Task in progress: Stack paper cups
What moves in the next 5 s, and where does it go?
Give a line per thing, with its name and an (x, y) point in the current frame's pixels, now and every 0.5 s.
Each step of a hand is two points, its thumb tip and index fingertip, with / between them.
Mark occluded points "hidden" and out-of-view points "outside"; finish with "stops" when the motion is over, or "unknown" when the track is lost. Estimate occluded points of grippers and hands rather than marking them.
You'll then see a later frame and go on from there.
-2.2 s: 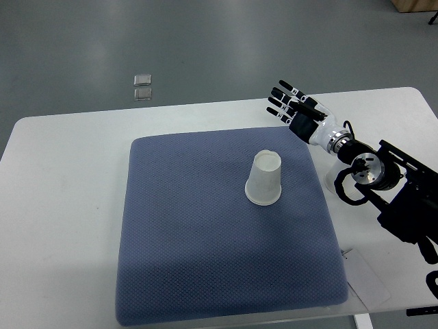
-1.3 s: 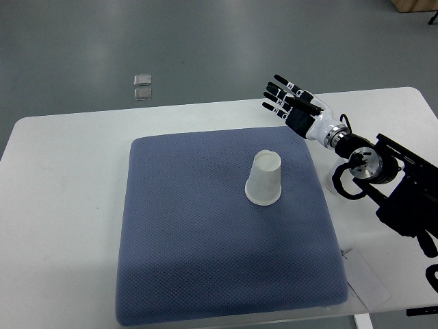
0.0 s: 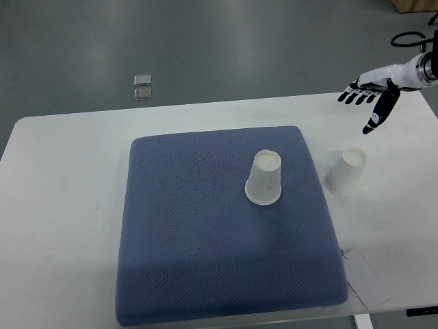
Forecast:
white paper cup: (345, 173) (345, 173) (345, 173) (345, 173) (345, 173) (345, 173) (344, 172) (342, 171) (344, 170) (350, 151) (359, 119)
five-fingered robot hand: (365, 132)/(339, 100) (365, 144)/(338, 114) (365, 157)/(338, 127) (364, 165)/(338, 137) (364, 168)/(340, 143) (363, 170)/(341, 149) (360, 172)/(340, 152) (356, 171)/(337, 153) (357, 169)/(339, 151) (364, 149)/(345, 132) (376, 117)/(353, 100)

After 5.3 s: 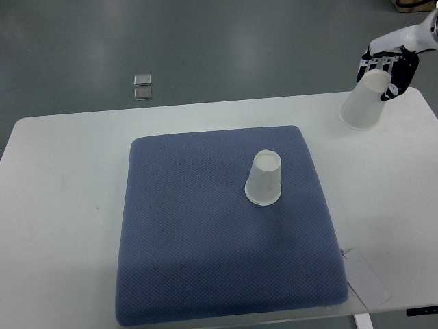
white paper cup: (364, 101) (329, 95) (290, 110) (268, 125) (263, 135) (264, 139) (268, 141) (269, 143) (271, 145) (265, 171) (264, 174)
five-fingered robot hand: (383, 99)/(358, 81) (350, 92)/(322, 74) (310, 104)/(279, 90) (287, 119)/(256, 106) (281, 129)/(251, 116) (282, 135)/(253, 121) (285, 136)/(256, 123) (286, 138)/(258, 125) (288, 141)/(259, 127) (290, 140)/(256, 120) (285, 120)/(256, 95)

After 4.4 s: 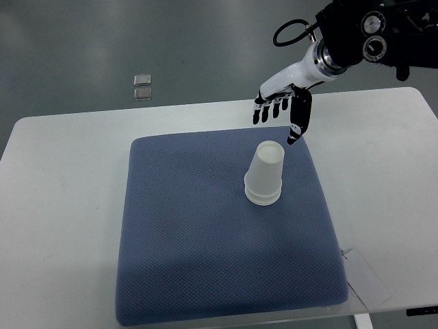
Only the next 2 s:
five-fingered robot hand: (289, 143)/(255, 123) (290, 129)/(257, 105) (265, 86)/(253, 54) (280, 75)/(277, 54) (294, 63)/(301, 55)

